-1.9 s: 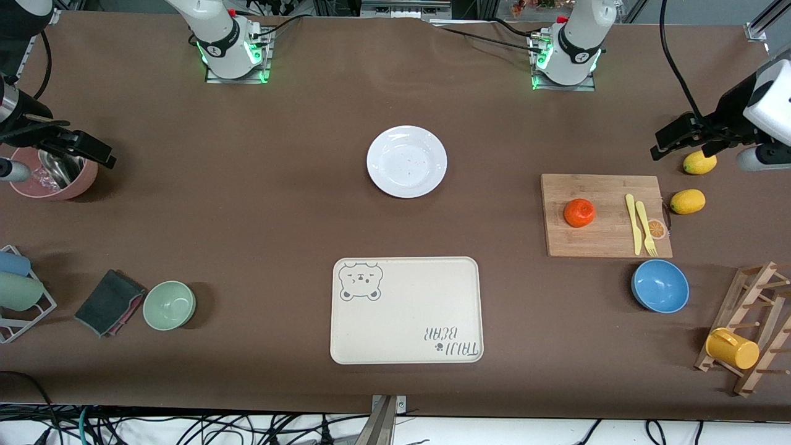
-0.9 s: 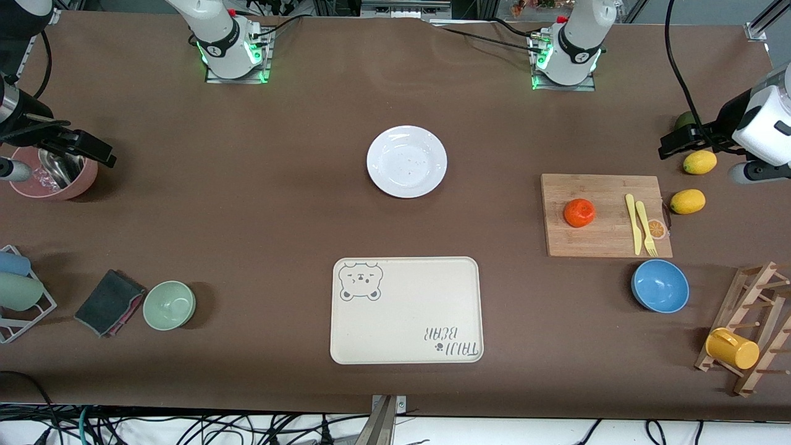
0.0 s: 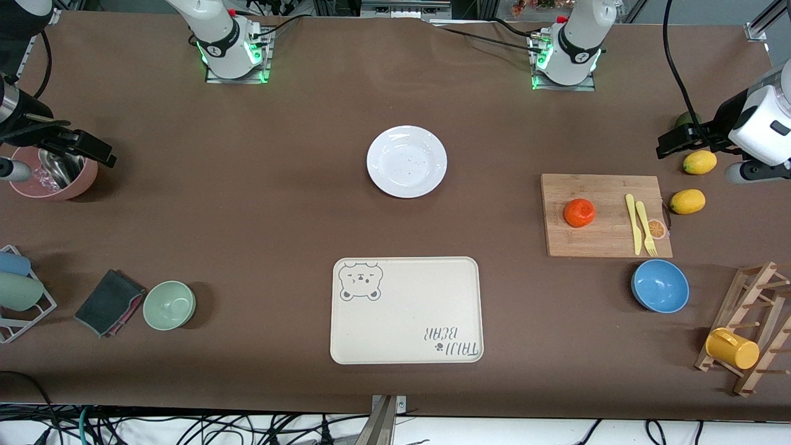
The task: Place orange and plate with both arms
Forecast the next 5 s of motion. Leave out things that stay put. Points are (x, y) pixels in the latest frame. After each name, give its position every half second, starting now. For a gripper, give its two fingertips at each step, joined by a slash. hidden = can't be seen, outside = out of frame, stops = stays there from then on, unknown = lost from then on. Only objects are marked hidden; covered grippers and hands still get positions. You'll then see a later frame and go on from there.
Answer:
orange: (578, 213) (578, 213) (578, 213) (578, 213) (578, 213) (578, 213) (578, 213) (578, 213) (578, 213) (578, 215) (539, 202)
robot's left gripper: (660, 153)/(709, 147) (660, 153)/(709, 147) (660, 153)/(709, 147) (662, 152)/(710, 147) (644, 175)/(691, 171) (609, 225)/(649, 221) (578, 230)/(611, 225) (571, 223)/(603, 218) (569, 221)/(599, 216) (572, 219)/(592, 216) (545, 224)/(565, 223)

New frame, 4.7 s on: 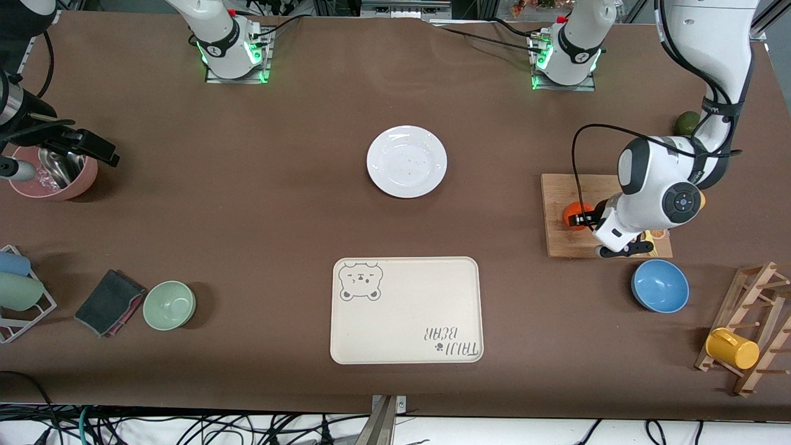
orange: (577, 216) (518, 194) (459, 171) (417, 153) (405, 147) stops
robot's left gripper: (571, 222)/(592, 219) (519, 216)/(539, 214) (431, 178)/(451, 173) (407, 160)/(426, 155) (395, 152)/(418, 143) (426, 184)/(456, 171) (537, 222)/(573, 217) (643, 196)/(690, 201) (656, 165)/(705, 164) stops
robot's right gripper: (70, 153)/(114, 162) (71, 150)/(115, 159) (71, 149)/(115, 159) (71, 149)/(115, 159) (71, 149)/(115, 159) (71, 149)/(115, 159) (120, 156)/(165, 160) (210, 173)/(246, 172) (265, 174)/(291, 174) (315, 167)/(339, 163) (345, 163)/(366, 160)

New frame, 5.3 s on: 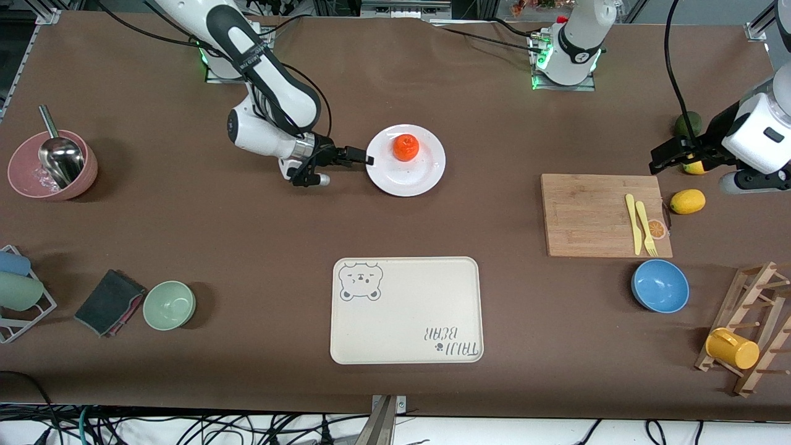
orange: (405, 147) (405, 147) (411, 148) (427, 181) (425, 207) (422, 257) (418, 294) stops
white plate: (407, 161) (407, 161) (412, 161) (414, 168) (409, 199) (405, 250) (402, 287) stops
robot's right gripper: (352, 163)/(372, 161) (366, 165)/(385, 162) (375, 169)/(382, 166) (379, 173)/(381, 173) (371, 201)/(372, 201) (372, 247)/(373, 247) (359, 285)/(360, 285) (357, 283)/(361, 283) (337, 293)/(354, 288) (298, 285)/(318, 271) (187, 258)/(211, 243)

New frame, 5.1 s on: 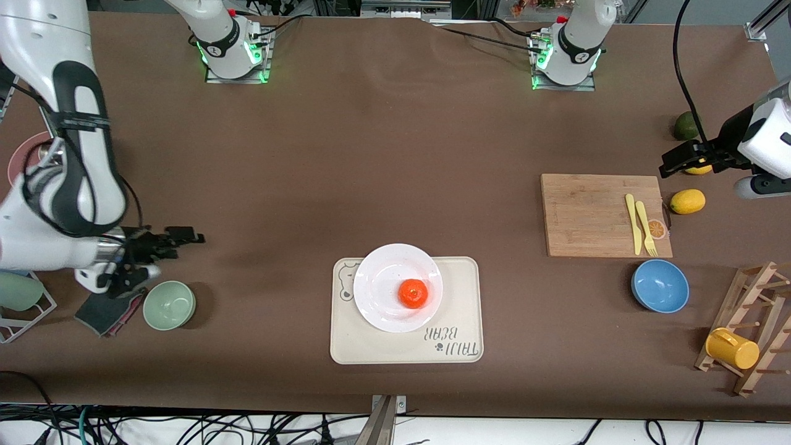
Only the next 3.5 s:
robot's right gripper: (178, 253)/(202, 238) (120, 228)/(149, 214) (98, 212)/(130, 198) (104, 207)/(138, 195) (106, 172)/(147, 173) (60, 146)/(103, 149) (66, 145)/(108, 150) (67, 144)/(114, 148)

